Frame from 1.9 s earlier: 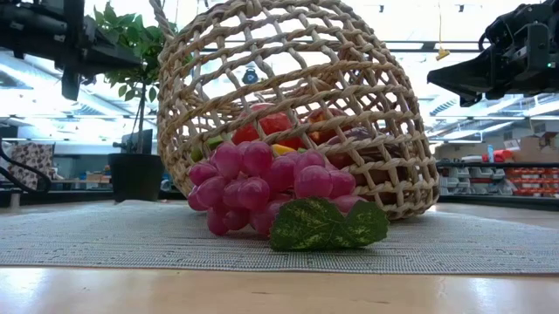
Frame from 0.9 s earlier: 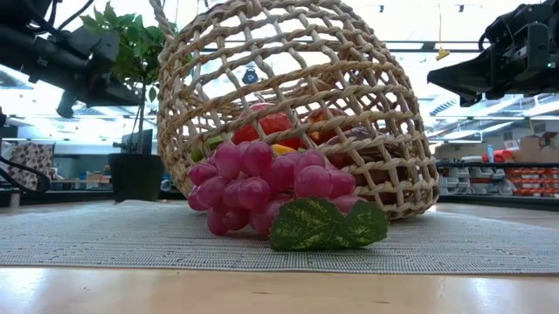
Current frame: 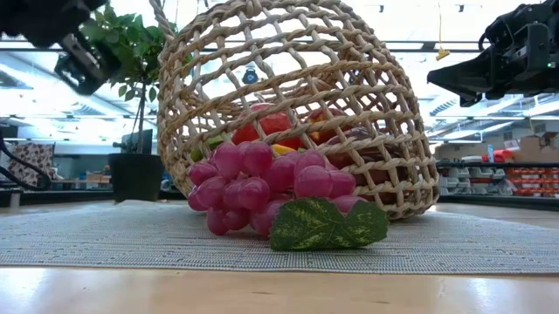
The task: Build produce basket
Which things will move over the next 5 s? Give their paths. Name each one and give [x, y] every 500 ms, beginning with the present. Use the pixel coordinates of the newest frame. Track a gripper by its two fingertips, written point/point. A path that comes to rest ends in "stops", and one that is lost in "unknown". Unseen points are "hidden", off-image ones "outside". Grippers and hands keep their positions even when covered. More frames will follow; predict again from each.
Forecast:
purple grape bunch with leaf: [282, 194] [282, 194] [282, 194] [282, 194] [282, 194] [282, 194] [281, 195] [279, 195] [278, 197] [314, 169] [380, 200]
left gripper: [112, 63]/[116, 68] [142, 45]/[149, 51] [224, 113]/[263, 106] [278, 110]/[307, 105] [294, 95]/[327, 88] [311, 79]/[346, 72] [293, 148]/[331, 126] [276, 217]/[316, 181] [279, 218]/[304, 194] [319, 160]/[336, 140] [343, 144]/[358, 116]

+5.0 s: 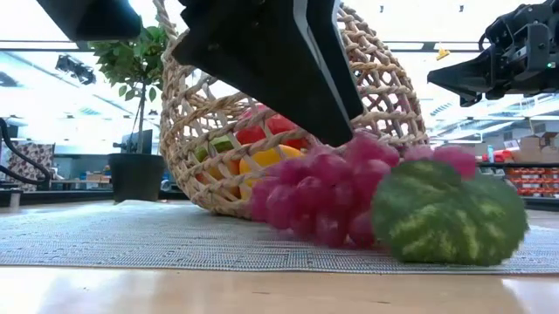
purple grape bunch with leaf: [380, 200] [372, 195] [380, 204] [383, 208] [381, 204] [373, 138] [362, 7] hidden hidden hidden hidden
left gripper: [343, 144]/[358, 116] [324, 188]/[353, 167] [302, 215]/[349, 181] [295, 225]/[343, 188] [300, 212]/[332, 181] [308, 138]/[326, 117] [326, 3]/[336, 0] outside outside outside outside

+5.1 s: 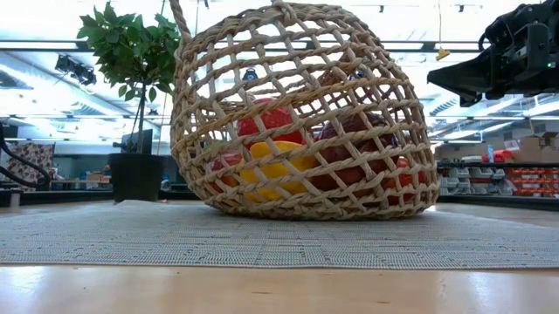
purple grape bunch with leaf: hidden hidden [290, 15] [271, 61] [254, 107] [249, 142] stops
left gripper: outside outside [276, 15]/[279, 17] [267, 49]/[270, 50] [253, 74]/[265, 72] [226, 63]/[268, 54] outside outside outside [96, 13]/[117, 24] [90, 17]/[109, 27]
right gripper: [428, 76]/[429, 79] [428, 76]/[429, 79] [428, 76]/[429, 79] [428, 76]/[429, 79] [428, 76]/[429, 79] [428, 76]/[429, 79] [428, 77]/[429, 81] [428, 83]/[429, 86] [428, 89]/[429, 92] stops

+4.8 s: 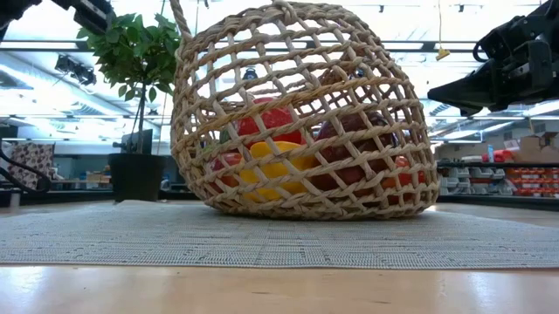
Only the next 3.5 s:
left gripper: [94, 17]/[114, 28] [84, 16]/[103, 27] [73, 28]/[98, 40] [70, 33]/[99, 46] stops

